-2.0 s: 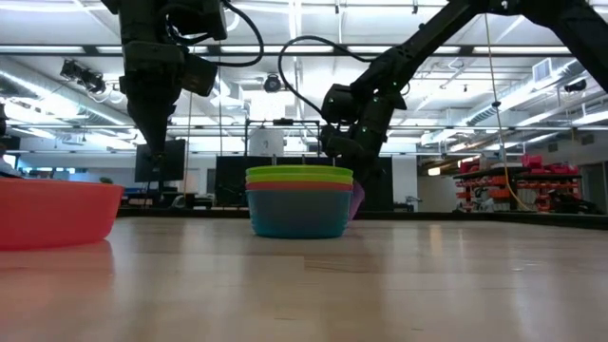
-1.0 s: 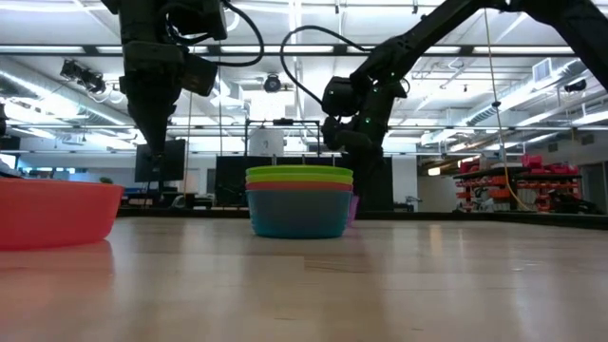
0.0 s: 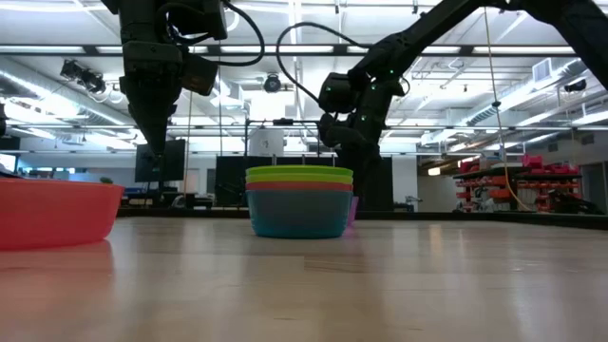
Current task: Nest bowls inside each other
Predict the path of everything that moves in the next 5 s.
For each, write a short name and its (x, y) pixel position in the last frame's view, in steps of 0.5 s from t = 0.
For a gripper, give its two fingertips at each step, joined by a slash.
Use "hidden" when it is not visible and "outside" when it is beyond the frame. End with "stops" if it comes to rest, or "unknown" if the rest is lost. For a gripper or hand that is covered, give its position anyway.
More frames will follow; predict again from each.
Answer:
purple plastic bowl: (328, 210) (327, 210) (328, 210) (337, 211) (350, 210) (320, 163) (314, 150) (308, 136) (312, 155) (313, 165) (312, 173)
orange-red plastic bowl: (36, 214) (36, 214) (36, 214) (36, 214) (36, 214) (36, 214) (36, 214) (36, 214) (36, 214) (36, 214) (48, 213)
robot's left gripper: (159, 154)/(159, 152) (159, 154)/(159, 151) (159, 154)/(160, 152) (152, 151)/(152, 149) (142, 148)/(141, 146) (71, 182)/(70, 182) (54, 172)/(53, 169) (55, 182)/(55, 180) (54, 183)/(55, 183) (45, 200)/(45, 200) (43, 205)/(43, 205)
robot's right gripper: (342, 194)/(346, 196) (342, 201)/(347, 203) (341, 201)/(346, 203) (344, 202)/(345, 202) (352, 199)/(352, 199) (326, 150)/(326, 150) (319, 135)/(319, 135) (309, 125)/(309, 125) (313, 141)/(313, 141) (314, 149)/(314, 149) (314, 148)/(314, 149)

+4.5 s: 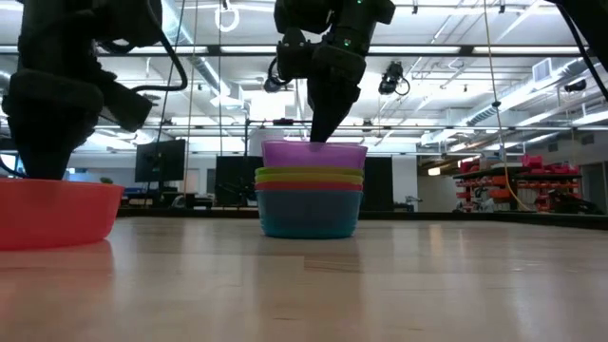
purple plastic bowl: (313, 165) (312, 173) (311, 181) (311, 181) (311, 181) (311, 181) (311, 181) (307, 182) (303, 182) stops
orange-red plastic bowl: (36, 214) (48, 213) (61, 213) (121, 195) (190, 125) (255, 72) (291, 94) (301, 133) (300, 158) (300, 175) (300, 175)
robot's left gripper: (45, 200)/(45, 200) (43, 205)/(43, 205) (74, 204)/(74, 204) (123, 193)/(123, 193) (186, 129)/(186, 129) (245, 82)/(245, 82) (280, 110)/(280, 110) (282, 151)/(282, 151) (279, 163)/(280, 163) (278, 165)/(281, 163) (270, 147)/(274, 142)
robot's right gripper: (314, 149)/(314, 149) (314, 148)/(314, 149) (308, 139)/(308, 143) (347, 148)/(347, 148) (354, 138)/(354, 138) (406, 128)/(406, 128) (431, 165)/(431, 165) (442, 167)/(442, 167) stops

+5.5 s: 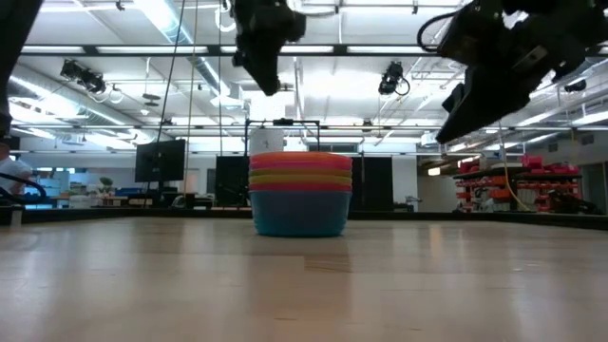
robot's left gripper: (269, 98)/(272, 96) (253, 62)/(256, 59) (220, 67)/(221, 65) (209, 33)/(209, 27) (176, 7)/(174, 1) (175, 9)/(173, 1) (165, 21)/(162, 12) outside outside outside outside
robot's right gripper: (440, 143)/(440, 143) (463, 74)/(463, 74) (484, 63)/(484, 64) outside outside outside outside outside outside outside outside

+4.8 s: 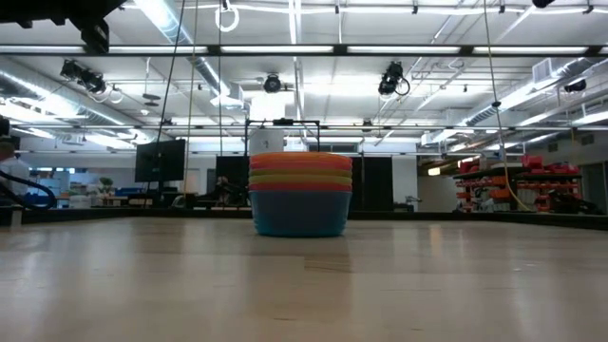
robot's left gripper: outside (144, 13)/(138, 3) (151, 42)/(146, 33) (151, 72)/(146, 65) (152, 81)/(147, 74) (157, 79)/(152, 75) (157, 84)/(152, 82) (158, 81)/(153, 79) stops
robot's right gripper: outside outside outside outside (527, 43)/(524, 46) (526, 46)/(522, 49) (484, 82)/(482, 84) (460, 121)/(459, 122) (459, 150)/(459, 151) (456, 148)/(456, 149) (447, 122)/(446, 124)

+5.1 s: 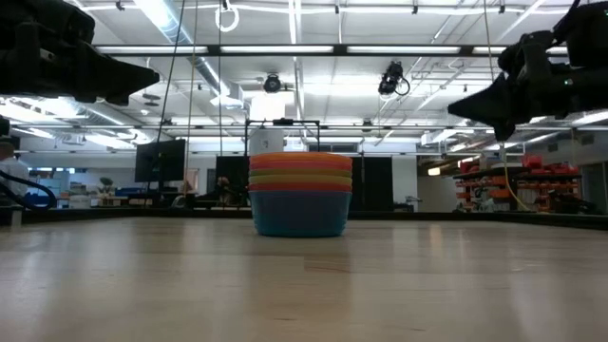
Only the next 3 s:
robot's right gripper: (447, 113)/(447, 114) (458, 102)/(458, 104) (458, 115)/(458, 116) stops

